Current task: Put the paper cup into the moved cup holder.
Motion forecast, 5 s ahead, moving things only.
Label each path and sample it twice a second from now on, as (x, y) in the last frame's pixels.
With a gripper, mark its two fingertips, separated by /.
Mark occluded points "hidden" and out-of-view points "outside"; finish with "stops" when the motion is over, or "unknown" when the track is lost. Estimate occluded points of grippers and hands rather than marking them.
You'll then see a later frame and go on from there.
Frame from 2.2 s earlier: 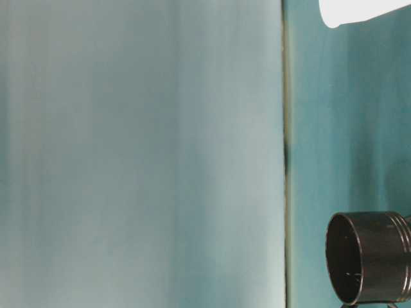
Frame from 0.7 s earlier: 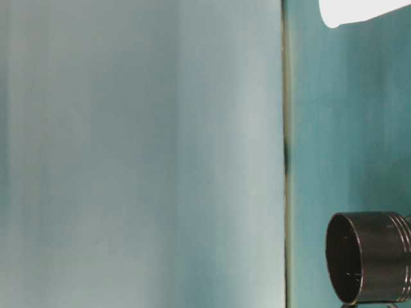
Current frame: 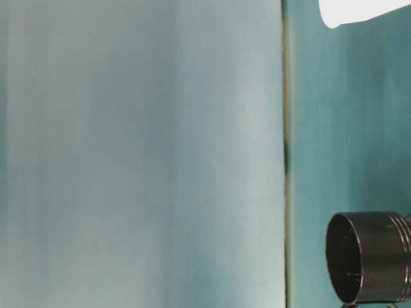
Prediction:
black metal cup holder: (372, 257) (372, 257) (372, 257) (372, 257) (372, 257) (363, 222) (354, 186) (346, 151) (359, 139) (371, 133) (372, 133)
right gripper: outside outside (347, 298)/(385, 307) (350, 301)/(375, 307) (353, 304)/(365, 307) (347, 269)/(358, 272) (340, 233)/(351, 236) (334, 198)/(344, 201) (350, 187)/(361, 191) (365, 181)/(379, 185) (368, 180)/(382, 184)

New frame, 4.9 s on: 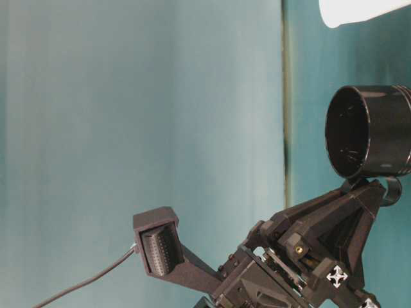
right gripper: (368, 180)/(382, 184) (367, 181)/(390, 186) (364, 184)/(407, 190) (361, 196)/(406, 205) (331, 232)/(366, 245) (309, 263)/(338, 280) (296, 283)/(321, 302) (295, 289)/(317, 306) (295, 295)/(315, 307) stops

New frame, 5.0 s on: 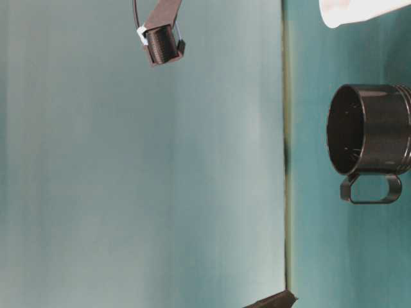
white paper cup: (360, 3) (358, 5) (335, 6) (278, 40) (252, 93) (273, 118) (314, 119) (323, 125) (330, 131) (328, 137) (335, 127)
left gripper: outside outside outside (243, 46)/(241, 42) (233, 91)/(232, 87) (255, 116)/(254, 113) (299, 119)/(298, 115) (309, 124)/(308, 120) (317, 129)/(315, 125) (314, 138)/(311, 133) (318, 145)/(307, 130)

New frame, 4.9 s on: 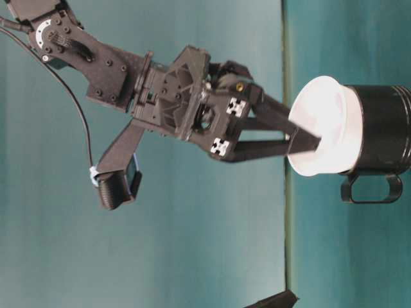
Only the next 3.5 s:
left gripper: (319, 144)/(308, 130) (314, 146)/(304, 130) (308, 147)/(298, 128) (291, 137)/(284, 121) (264, 121)/(261, 105) (249, 95)/(250, 83) (243, 93)/(245, 81) (243, 93)/(246, 81)

